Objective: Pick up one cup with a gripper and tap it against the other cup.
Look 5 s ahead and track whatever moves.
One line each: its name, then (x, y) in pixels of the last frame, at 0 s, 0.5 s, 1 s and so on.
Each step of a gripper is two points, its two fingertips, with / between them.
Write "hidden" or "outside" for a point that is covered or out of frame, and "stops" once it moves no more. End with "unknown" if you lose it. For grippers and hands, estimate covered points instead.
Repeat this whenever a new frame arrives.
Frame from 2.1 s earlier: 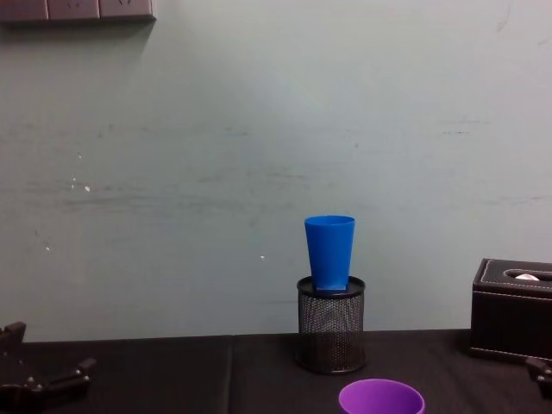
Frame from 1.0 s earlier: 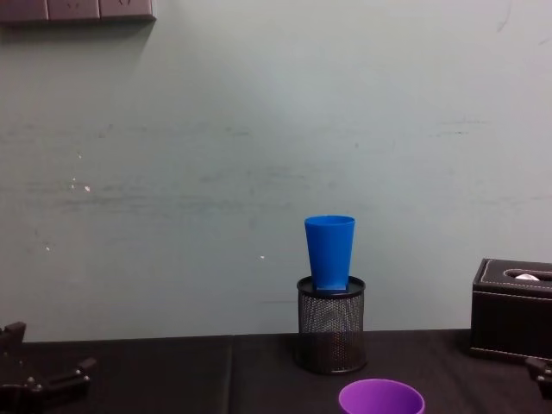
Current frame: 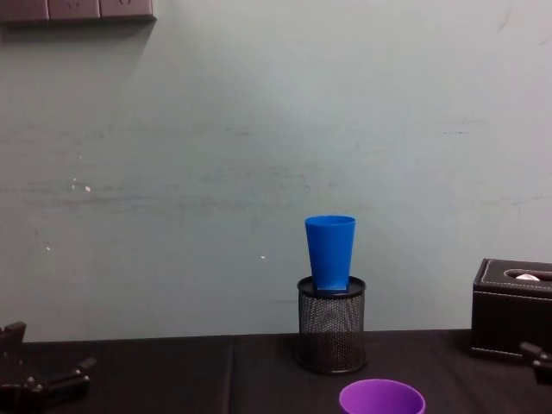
purple cup: (382, 402) (382, 402) (382, 402) (382, 402) (382, 402) (382, 402) (382, 402) (382, 402) (385, 401) (384, 397) (380, 377)
robot's right gripper: (526, 355)/outside (520, 373)/outside outside/(518, 412) outside outside/(421, 412) outside/(398, 398) outside/(391, 392) outside/(390, 392) outside/(384, 396) outside/(384, 384) (346, 382)/(379, 350)

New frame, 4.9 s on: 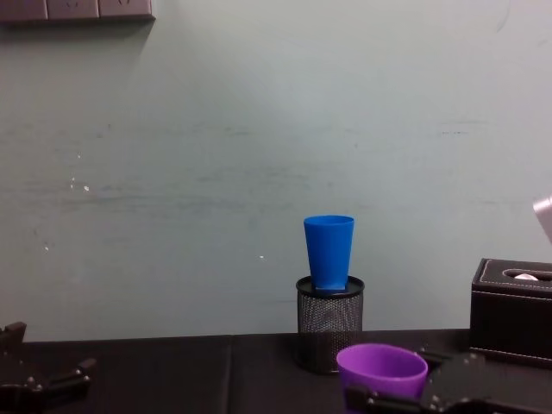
purple cup: (381, 388) (373, 332) (366, 290) (363, 284) stops
robot's right gripper: (347, 396)/(381, 364) (339, 309)/(373, 283) (332, 273)/(366, 250) (329, 266)/(364, 244) stops

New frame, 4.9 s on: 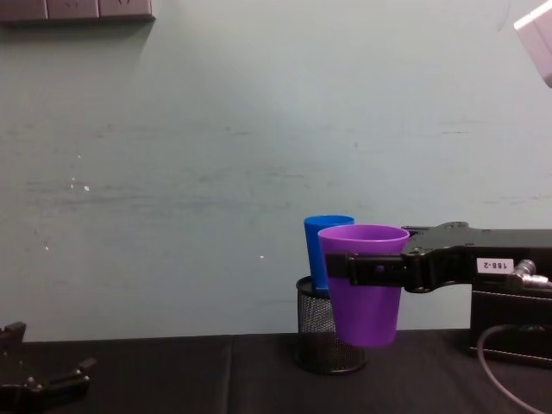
purple cup: (364, 283) (364, 284) (362, 296) (350, 265) (336, 221) (327, 218) (332, 217) (335, 215) (334, 213) stops
robot's right gripper: (330, 265)/(365, 244) (330, 265)/(365, 244) (329, 282)/(365, 261) (319, 249)/(358, 235) (308, 201)/(347, 194) (300, 199)/(339, 194) (305, 197)/(344, 192) (308, 196)/(348, 191) (307, 195)/(347, 189) stops

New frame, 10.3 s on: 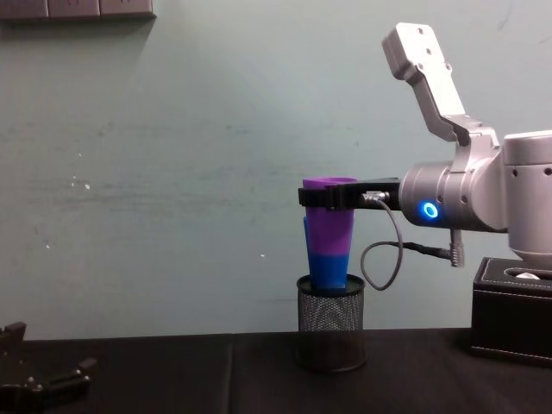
purple cup: (329, 215) (338, 223) (354, 232) (375, 290) (379, 356) (377, 384) (378, 393) (379, 398) (382, 398) stops
robot's right gripper: (303, 197)/(342, 190) (311, 203)/(349, 196) (324, 211)/(359, 203) (350, 269)/(379, 249) (350, 349)/(374, 318) (351, 399)/(374, 367) outside/(374, 383) outside/(373, 385) outside/(373, 385) outside/(379, 379) (349, 410)/(379, 364)

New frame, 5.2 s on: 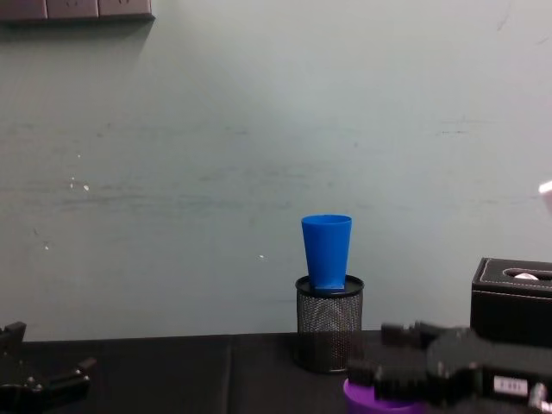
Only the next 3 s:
robot's right gripper: (348, 375)/(381, 336) (395, 270)/(453, 256) (432, 285)/(497, 271) stops

